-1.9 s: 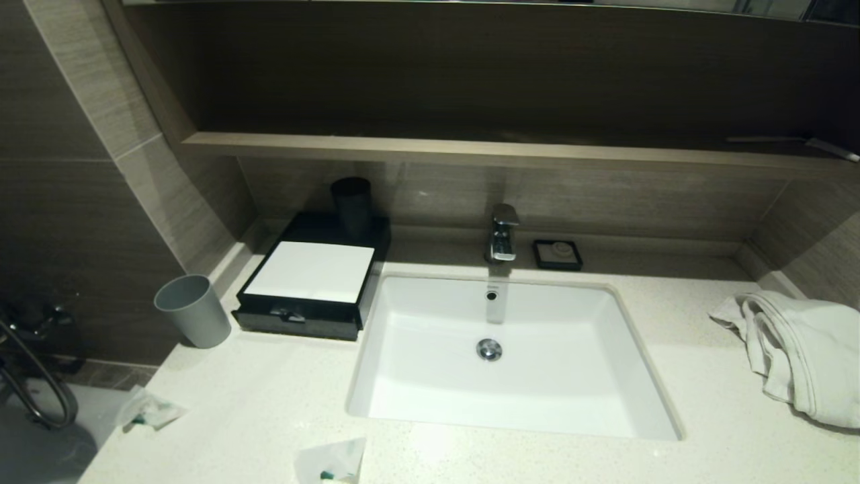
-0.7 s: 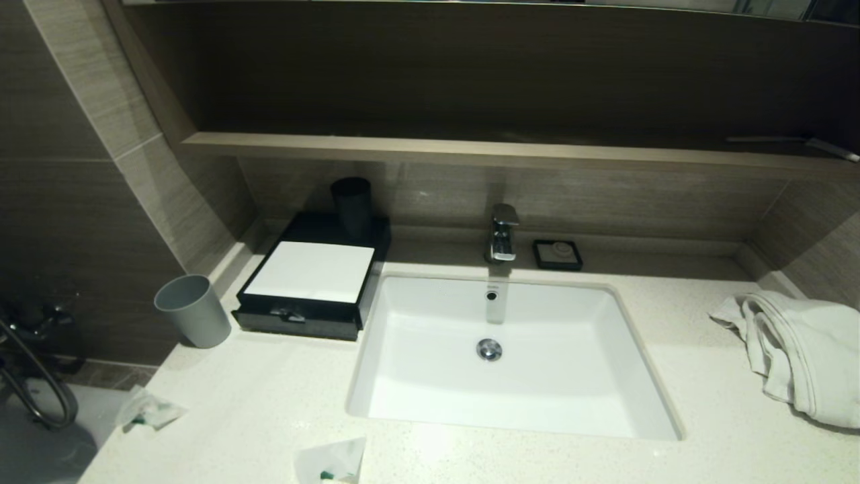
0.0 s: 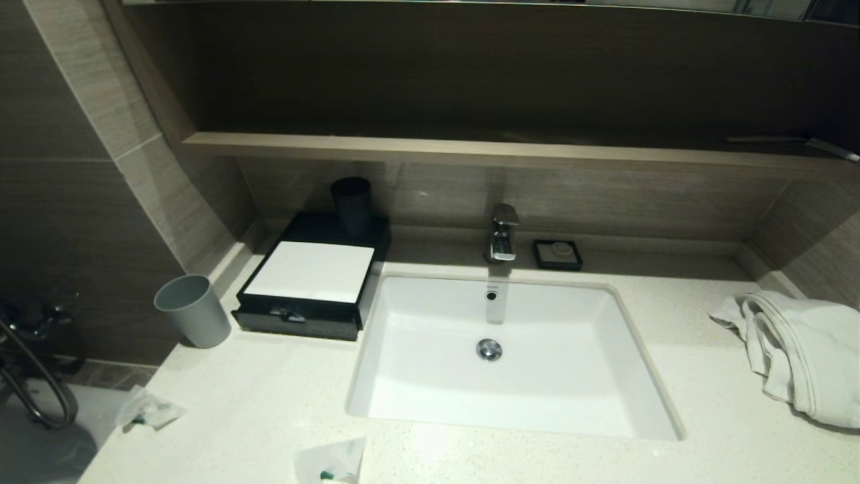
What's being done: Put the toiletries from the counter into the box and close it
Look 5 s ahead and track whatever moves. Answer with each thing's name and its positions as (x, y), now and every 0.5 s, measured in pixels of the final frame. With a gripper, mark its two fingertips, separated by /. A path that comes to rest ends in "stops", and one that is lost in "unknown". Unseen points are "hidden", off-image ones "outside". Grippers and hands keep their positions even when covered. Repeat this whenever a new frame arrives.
robot's left gripper: outside outside outside outside (4, 347)/(7, 347) (63, 377)/(66, 377) (105, 373)/(110, 373) (97, 337)/(153, 331) (92, 348)/(167, 337) (110, 337)/(187, 328) (125, 349)/(199, 340)

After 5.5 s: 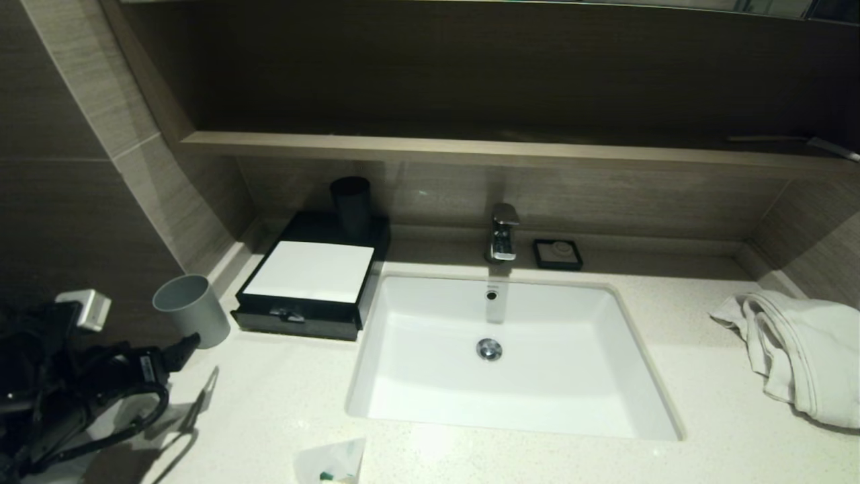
robot's left gripper: (125, 349)/(198, 342) (126, 358)/(199, 352) (132, 376)/(203, 369) (137, 384)/(207, 377) (140, 381)/(209, 375) (150, 368)/(216, 363) (153, 360)/(218, 356) (157, 352)/(220, 347) (160, 347)/(222, 343) stops

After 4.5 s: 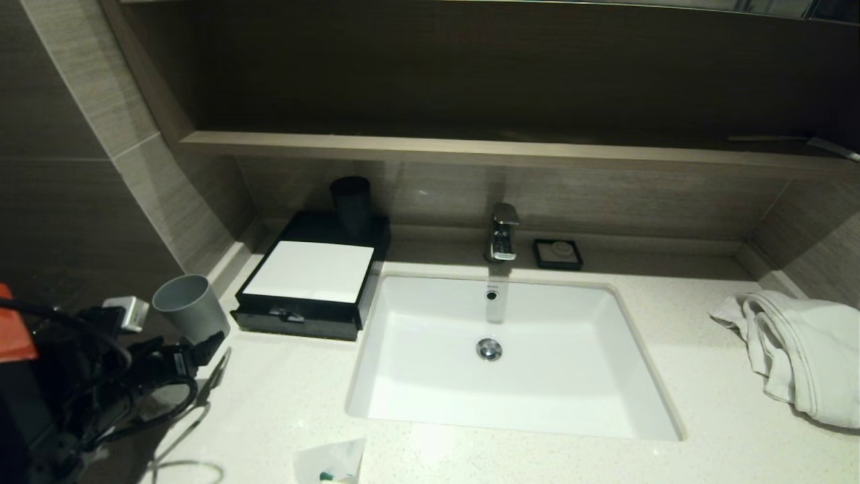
robot's left gripper: (161, 344)/(223, 340) (163, 342)/(224, 338) (168, 338)/(228, 334) (184, 334)/(216, 332) (199, 333)/(200, 333) (195, 328)/(197, 328) (182, 312)/(184, 312) (164, 287)/(166, 287) (145, 268)/(147, 268) (138, 292)/(155, 290) (125, 292)/(178, 283)

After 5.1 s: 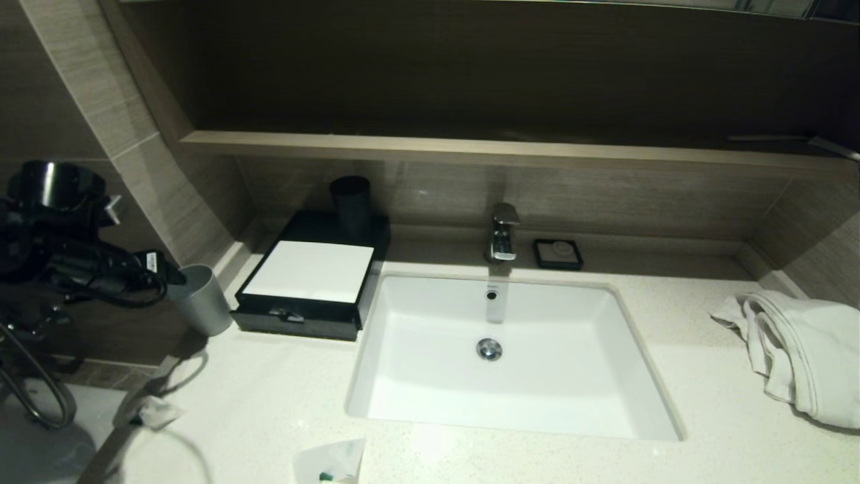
gray cup: (198, 300) (198, 300) (198, 300) (196, 301) (192, 302) (184, 290) (168, 314) (198, 361) (212, 368) (226, 376) (237, 382)
robot's left gripper: (125, 295)/(182, 284) (131, 303)/(196, 290) (134, 306)/(201, 292) (152, 305)/(186, 298) (165, 300)/(167, 300) (151, 285)/(153, 284) (126, 311)/(129, 310) (164, 353)/(167, 353) (185, 370)/(188, 370) (200, 374)/(203, 374) (208, 369)/(211, 369)

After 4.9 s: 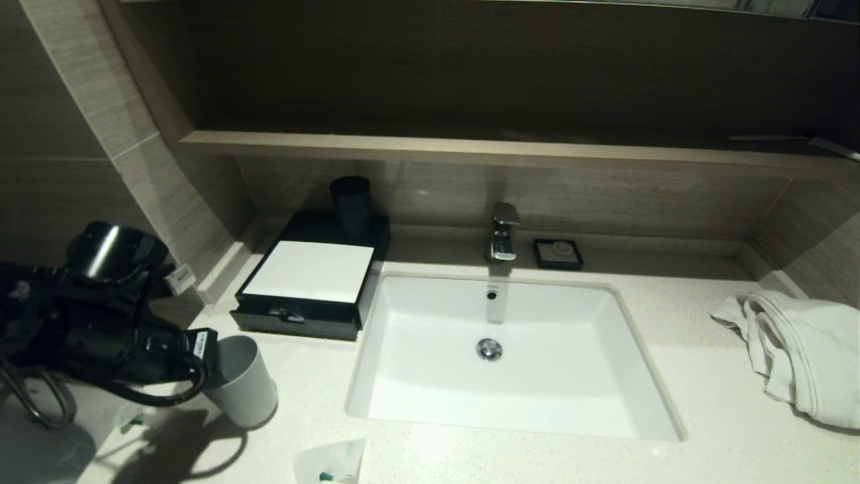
robot's left gripper: (206, 372)/(208, 371) (197, 372)/(225, 369) (173, 359)/(233, 352) (143, 364)/(218, 357) (147, 376)/(222, 373) (140, 404)/(219, 406) (142, 423)/(220, 428) (153, 430)/(229, 437) (169, 434)/(241, 443) (183, 431)/(253, 442) (194, 426)/(262, 437)

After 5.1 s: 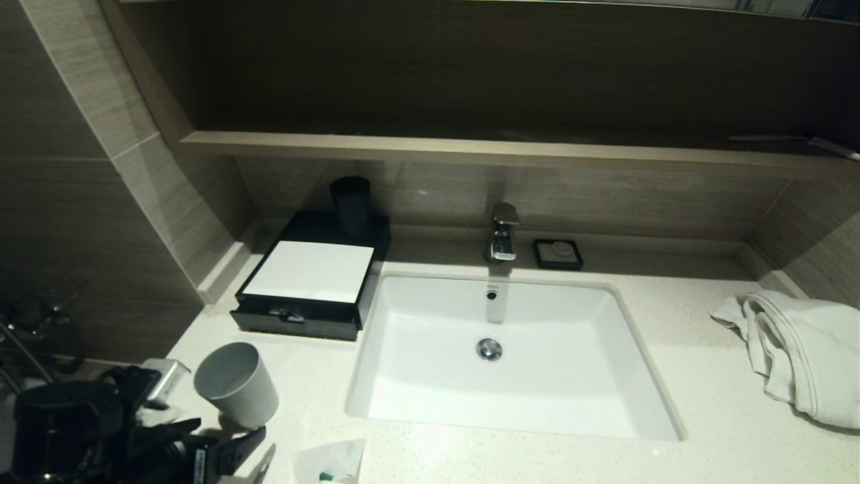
robot's left gripper: (196, 425)/(263, 436) (202, 420)/(268, 430) (208, 415)/(273, 425) (210, 414)/(274, 423) (212, 412)/(276, 421) (218, 406)/(280, 415) (222, 401)/(284, 409) stops

